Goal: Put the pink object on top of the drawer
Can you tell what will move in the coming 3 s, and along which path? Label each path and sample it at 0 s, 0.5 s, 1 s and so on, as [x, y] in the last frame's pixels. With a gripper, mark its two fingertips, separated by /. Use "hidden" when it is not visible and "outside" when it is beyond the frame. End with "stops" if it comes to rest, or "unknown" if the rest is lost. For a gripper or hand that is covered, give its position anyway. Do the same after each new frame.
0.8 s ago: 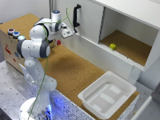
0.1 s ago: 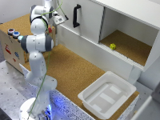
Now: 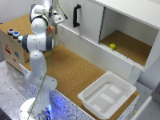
gripper: [50, 26]/[48, 28] [46, 24]/[43, 25] [45, 24]/[42, 25] [47, 19]/[40, 22] [49, 21]/[40, 22] [48, 28]/[39, 28] [48, 38]/[40, 35]

